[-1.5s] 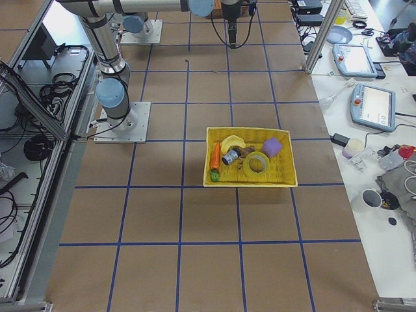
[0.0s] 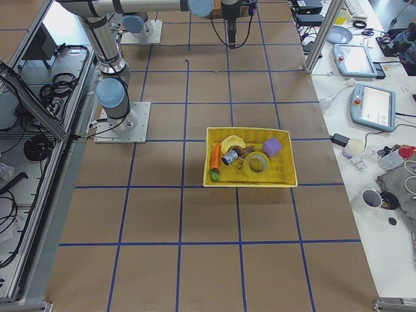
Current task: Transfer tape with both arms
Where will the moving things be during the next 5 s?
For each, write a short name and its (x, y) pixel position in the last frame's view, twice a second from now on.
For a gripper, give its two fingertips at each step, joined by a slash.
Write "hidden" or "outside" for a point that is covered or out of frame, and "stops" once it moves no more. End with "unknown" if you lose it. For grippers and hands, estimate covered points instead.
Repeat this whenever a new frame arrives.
yellow tape roll: (256, 164) (256, 164) (256, 164) (256, 164) (256, 164) (256, 164) (256, 164) (256, 164) (260, 156) (269, 136) (278, 115)
robot's right gripper: (233, 36)/(233, 48) (233, 36)/(233, 48) (233, 36)/(233, 48) (234, 36)/(233, 48) (240, 51)/(246, 64) (252, 94)/(261, 110) (260, 139)/(267, 158) (252, 146)/(258, 164) (253, 153)/(255, 160) (264, 146)/(266, 150) (274, 109)/(276, 112)

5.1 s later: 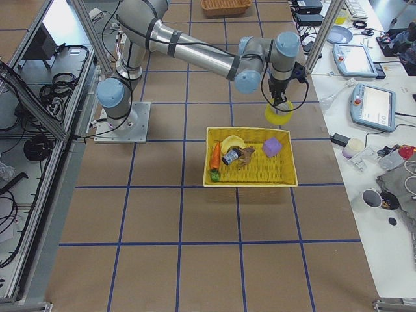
yellow tape roll: (279, 113) (258, 88) (237, 68) (216, 62) (203, 65) (202, 68) stops
robot's left gripper: outside outside outside outside outside outside outside outside (211, 7)/(213, 16) (210, 29)/(212, 38) (207, 50)/(208, 58)
robot's right gripper: (274, 104)/(276, 107) (259, 74)/(260, 76) (236, 60)/(237, 63) (216, 57)/(216, 59) (203, 60)/(203, 62) (203, 60)/(203, 64) (215, 50)/(214, 60) (230, 45)/(232, 56) (239, 32)/(242, 44) (237, 35)/(239, 48) (228, 39)/(231, 51)

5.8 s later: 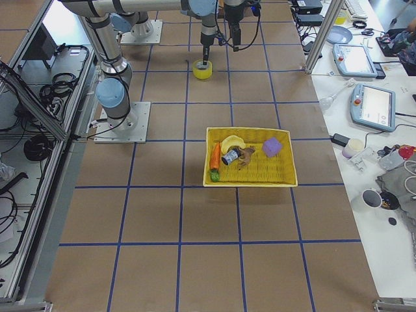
yellow tape roll: (202, 70) (211, 59) (220, 22) (226, 3) hidden hidden (224, 3) stops
robot's left gripper: (205, 62)/(205, 65) (210, 55)/(210, 57) (222, 15)/(222, 16) outside outside outside outside outside outside outside outside

